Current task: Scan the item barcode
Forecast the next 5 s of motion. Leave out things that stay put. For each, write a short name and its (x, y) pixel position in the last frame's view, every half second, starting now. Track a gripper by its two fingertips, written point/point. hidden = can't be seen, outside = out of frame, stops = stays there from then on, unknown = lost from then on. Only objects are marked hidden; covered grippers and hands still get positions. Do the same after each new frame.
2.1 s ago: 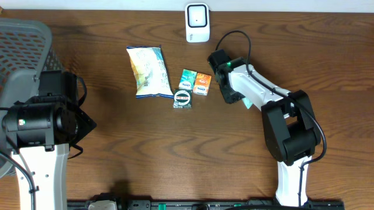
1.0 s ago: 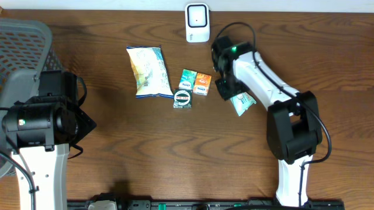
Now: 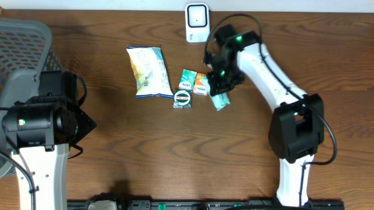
light teal wipes packet: (216, 93) (213, 103) (252, 104) (239, 99) (209, 99) (214, 115) (227, 113) stops
robot's right gripper: (212, 93)/(212, 93) (213, 104)/(213, 104) (249, 103)/(253, 106) (234, 97)/(234, 97) (207, 101)/(207, 101) (219, 115)/(221, 117) (242, 99)/(258, 103) (226, 116)/(242, 119) (232, 110)/(239, 112) (245, 84)/(245, 84) (220, 126)/(220, 126)

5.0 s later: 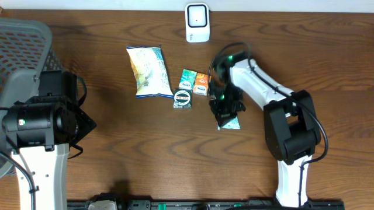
light teal wipes packet: (227, 113) (229, 108) (229, 108) (227, 107) (228, 105) (226, 97) (223, 87) (221, 77) (220, 51) (209, 49) (203, 54)
robot's right gripper: (220, 126)/(220, 126) (245, 114)/(245, 114) (238, 106)/(241, 106) (233, 114)/(237, 114) (233, 97)/(258, 100) (224, 105)/(240, 109) (226, 105)/(226, 105) (228, 82)/(228, 82) (230, 47)/(230, 47) (215, 52)/(215, 52) (212, 57)/(212, 57)

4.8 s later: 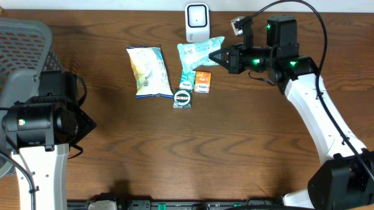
light teal wipes packet: (200, 54) (207, 55) (213, 57) (249, 72) hidden hidden hidden (252, 101) (252, 101) (250, 101) (244, 98)
robot's right gripper: (211, 55)/(211, 55) (216, 57)/(216, 57) (217, 58)/(217, 58) (255, 73)/(255, 73) (289, 86)/(289, 86) (254, 94)/(260, 93) (230, 96)/(244, 93) (241, 83)/(250, 86) (243, 95)/(257, 107) (246, 99)/(250, 103) (245, 101)/(245, 101)

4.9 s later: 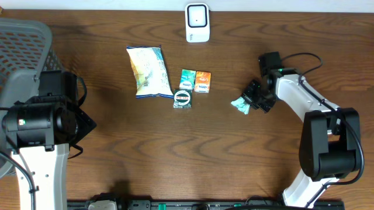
light teal wipes packet: (248, 102) (230, 82) (212, 59) (200, 36) (198, 16) (196, 17) (199, 16) (229, 16) (307, 37) (354, 65) (362, 74)
robot's right gripper: (246, 103)/(246, 103) (229, 86)/(230, 86) (204, 84)/(204, 84) (195, 35)/(195, 35) (197, 23)/(197, 23) (194, 24)/(194, 24) (196, 22)/(196, 22) (226, 21)/(226, 21) (321, 41)/(321, 41) (356, 51)/outside (295, 58)/(305, 73)

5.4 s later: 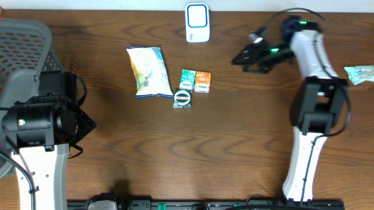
orange tissue pack: (203, 82) (203, 82) (202, 83) (207, 82) (220, 80) (222, 74) (222, 71) (219, 72) (216, 73) stops
robot's right gripper: (229, 63)/(240, 69) (204, 75)/(217, 78) (204, 82)/(210, 84) (205, 87)/(205, 87) (224, 81)/(224, 81) (223, 75)/(223, 75) (228, 70)/(228, 70) (217, 74)/(217, 74) stops

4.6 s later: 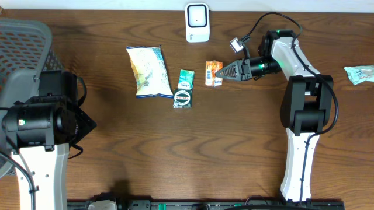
orange tissue pack: (214, 73) (214, 74) (206, 89) (220, 71) (204, 10) hidden hidden hidden hidden hidden (369, 82)
robot's right gripper: (217, 74)/(217, 74) (217, 74)/(217, 74) (210, 90)/(210, 90) (225, 64)/(225, 64) (209, 11)/(209, 11) outside (205, 14)/(205, 14) (207, 12)/(207, 12) outside (373, 57)/(373, 57) outside

